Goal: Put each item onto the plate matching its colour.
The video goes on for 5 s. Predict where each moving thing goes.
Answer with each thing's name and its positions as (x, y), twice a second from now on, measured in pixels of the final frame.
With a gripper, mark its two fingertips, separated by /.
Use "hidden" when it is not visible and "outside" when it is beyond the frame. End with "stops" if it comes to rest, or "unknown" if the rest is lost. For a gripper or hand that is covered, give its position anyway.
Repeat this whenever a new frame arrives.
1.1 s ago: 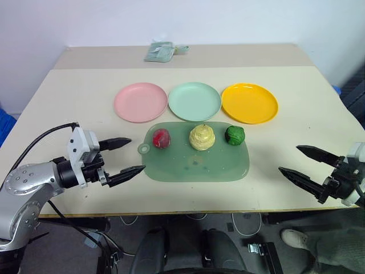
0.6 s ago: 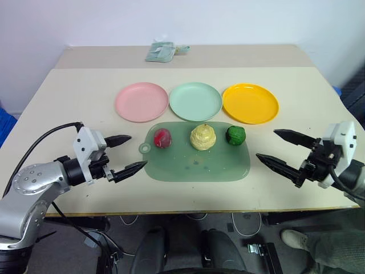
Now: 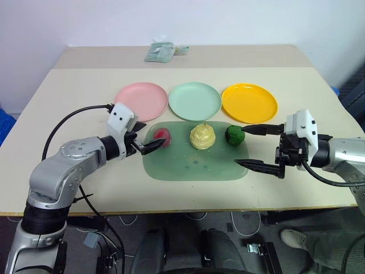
red round fruit: (162, 138) (162, 137) (157, 126) (135, 95) (132, 100) (129, 105) (127, 108) stops
yellow pear: (202, 137) (202, 137) (202, 137) (202, 137) (201, 137) (200, 136) (199, 136) (202, 120) (221, 94) (240, 94) (241, 97)
left gripper: (147, 124)/(166, 139) (151, 128)/(169, 139) (150, 121)/(168, 127) (125, 93)/(144, 95) (130, 111)/(146, 122) (134, 129)/(148, 149) (137, 144)/(149, 172) (137, 145)/(150, 173) (138, 142)/(153, 169) (141, 142)/(156, 169) (144, 141)/(159, 168)
right gripper: (241, 129)/(233, 160) (233, 125)/(228, 156) (235, 124)/(228, 154) (233, 107)/(220, 135) (222, 110)/(210, 136) (211, 113)/(200, 137) (202, 118)/(191, 138) (205, 106)/(194, 124) (225, 82)/(211, 96) (243, 86)/(230, 98) (245, 98)/(231, 111)

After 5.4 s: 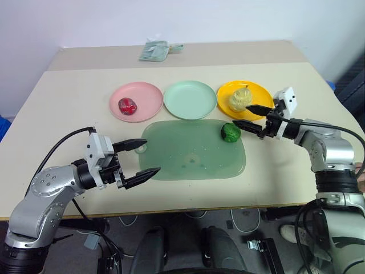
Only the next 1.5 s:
green round vegetable: (231, 133) (230, 131) (213, 102) (206, 100)
left gripper: (147, 140)/(161, 168) (146, 143)/(160, 170) (143, 143)/(159, 169) (133, 145)/(154, 168)
right gripper: (246, 107)/(232, 122) (234, 121)/(221, 133) (216, 97)/(201, 106) (207, 85)/(191, 92)

